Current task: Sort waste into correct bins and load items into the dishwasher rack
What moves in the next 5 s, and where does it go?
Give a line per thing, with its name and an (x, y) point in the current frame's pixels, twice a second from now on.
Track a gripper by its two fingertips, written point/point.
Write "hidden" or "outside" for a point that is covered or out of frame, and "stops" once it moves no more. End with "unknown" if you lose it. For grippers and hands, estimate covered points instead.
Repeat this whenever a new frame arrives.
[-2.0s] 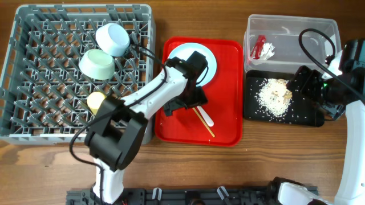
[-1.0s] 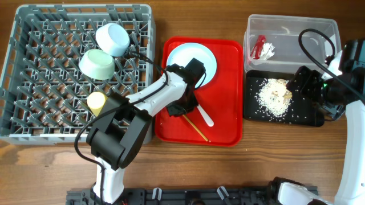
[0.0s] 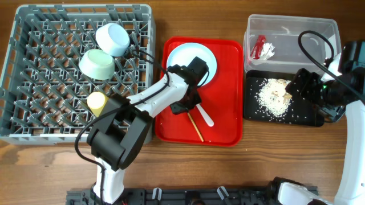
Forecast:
wooden chopstick: (187, 111) (170, 84) (139, 70) (135, 76) (137, 84) stops
white plastic fork: (200, 108) (200, 108) (200, 108) (200, 108) (200, 108) (200, 109) (200, 110) (183, 98) (147, 74) (140, 77) hidden
robot's left gripper: (186, 108)/(186, 108) (170, 78)/(170, 78) (131, 61)/(131, 61) (132, 65)/(146, 64) (184, 89)/(200, 85) (189, 103)/(200, 101) (198, 105)/(199, 105) (195, 108)/(195, 108) (142, 64)/(142, 64) (132, 67)/(144, 68) (189, 49)/(205, 56)

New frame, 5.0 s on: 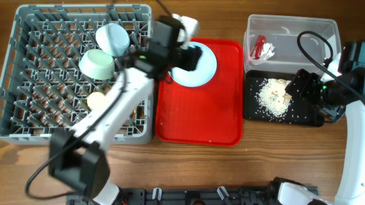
light blue plate: (192, 64) (191, 64) (187, 65) (185, 63) (174, 48) (146, 42) (145, 50) (144, 53) stops
robot's left gripper: (186, 46)/(202, 54) (200, 77)/(212, 87) (200, 82)/(201, 83) (203, 84)/(204, 84) (195, 53)/(195, 53) (154, 30)/(155, 30) (128, 34)/(137, 29) (103, 78)/(131, 68) (105, 98)/(135, 91) (98, 116)/(130, 116) (99, 125)/(131, 124)
robot's right gripper: (287, 89)/(315, 106) (287, 89)/(315, 106) (287, 89)/(315, 106) (287, 89)/(315, 106) (287, 89)/(315, 106) (287, 89)/(315, 106) (287, 89)/(315, 106) (255, 58)/(285, 62) (256, 74)/(287, 77) (272, 103)/(306, 107) (270, 102)/(304, 106)

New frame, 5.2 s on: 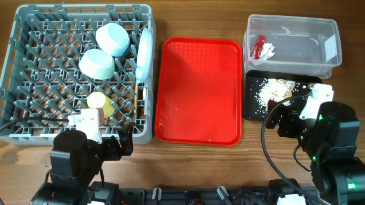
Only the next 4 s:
robot's left gripper: (99, 125)/(131, 124) (99, 125)/(131, 125) (99, 125)/(131, 125) (99, 125)/(131, 125) (99, 125)/(131, 125) (98, 126)/(129, 124) (90, 114)/(120, 111) (91, 105)/(121, 104) (94, 109)/(124, 108)
robot's right gripper: (270, 102)/(303, 106) (263, 104)/(297, 100) (261, 101)/(294, 97) (255, 106)/(285, 103) stops

